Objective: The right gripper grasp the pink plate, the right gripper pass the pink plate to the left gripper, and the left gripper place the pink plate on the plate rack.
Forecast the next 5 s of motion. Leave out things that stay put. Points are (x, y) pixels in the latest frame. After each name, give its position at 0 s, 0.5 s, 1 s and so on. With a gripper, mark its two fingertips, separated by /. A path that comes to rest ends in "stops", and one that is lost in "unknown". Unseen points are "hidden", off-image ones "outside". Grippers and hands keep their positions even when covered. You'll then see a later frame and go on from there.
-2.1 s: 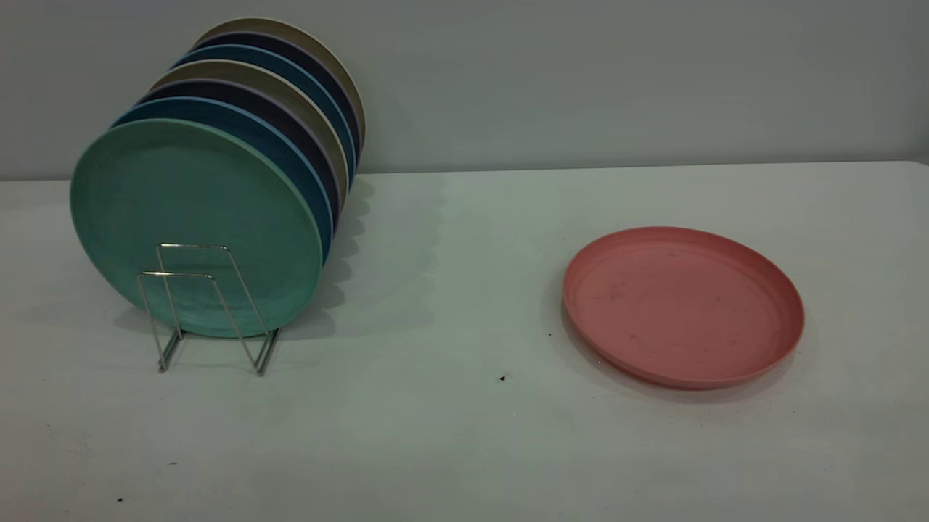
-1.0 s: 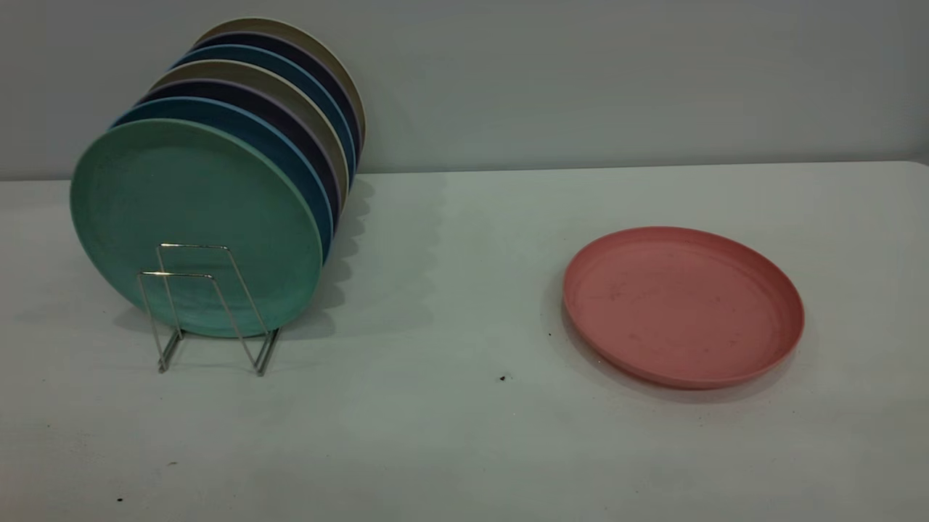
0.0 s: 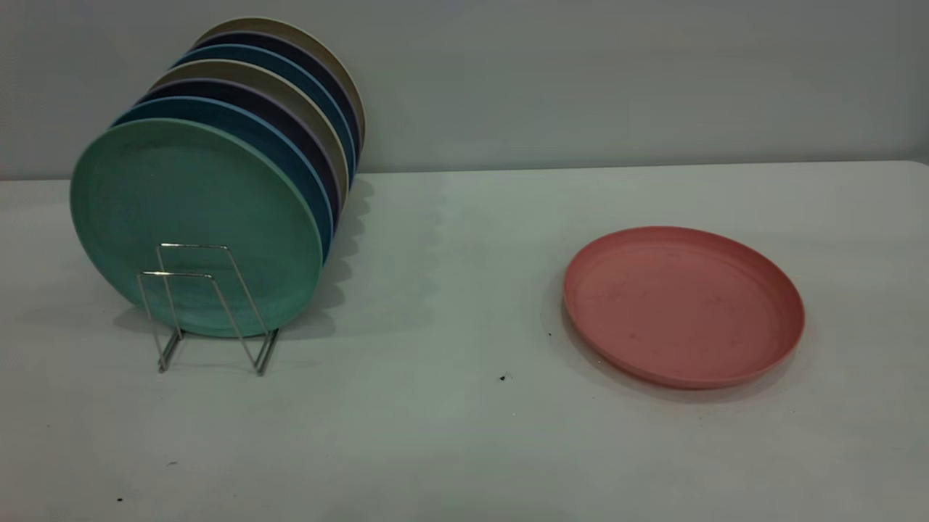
pink plate: (684, 306) (684, 306) (684, 306) (684, 306) (675, 302) (621, 274) (515, 262) (474, 239) (453, 239) (391, 206) (317, 157)
robot's left gripper: outside (42, 79)/(100, 68) (270, 234)/(320, 240) (276, 209)/(328, 216) (277, 204)/(329, 210) (279, 157)/(336, 157) (334, 149)/(391, 130) (314, 150)/(366, 130) (343, 199)/(380, 180) (352, 189)/(360, 186) (346, 152)/(351, 151)
robot's right gripper: outside (870, 220)/outside (803, 285)/(860, 295) (783, 290)/(827, 314) (760, 322)/(792, 343) (738, 325)/(739, 326) (598, 306)/(599, 307) (579, 282)/(580, 283) (552, 285)/(553, 286) (548, 276)/(553, 286) (593, 204)/(608, 240)

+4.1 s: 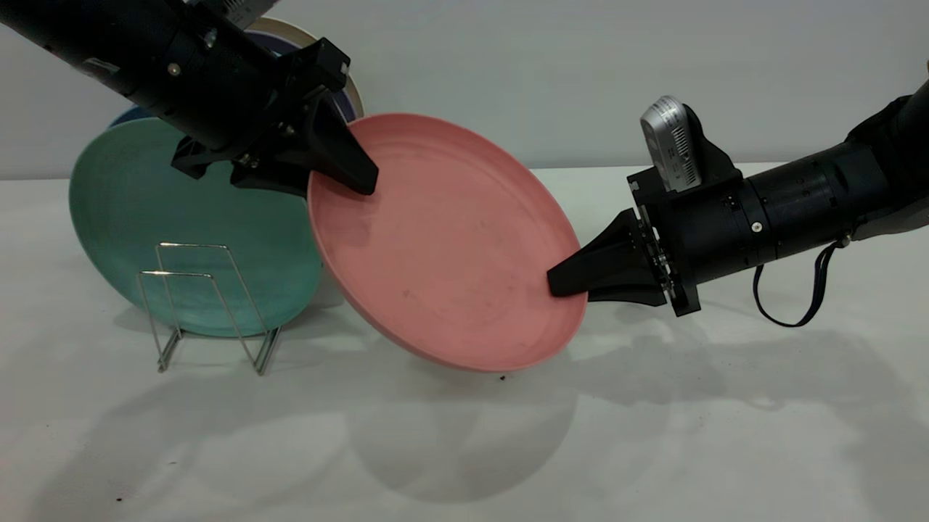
pink plate: (447, 242) (373, 194) (299, 146) (225, 98) (88, 130) (71, 123) (113, 123) (133, 147) (147, 185) (168, 223) (179, 254)
robot's left gripper: (349, 195)/(373, 184) (351, 186)/(356, 184) (334, 119)/(338, 119) outside outside/(37, 7) outside (126, 3)/(124, 11) (145, 30)/(144, 37) (156, 83)/(154, 91) (160, 63)/(156, 106) (131, 0)/(138, 49)
robot's right gripper: (552, 285)/(553, 286) (546, 271)/(556, 290) (622, 177)/(637, 213) (686, 103)/(701, 140) (690, 116)/(705, 153) stops

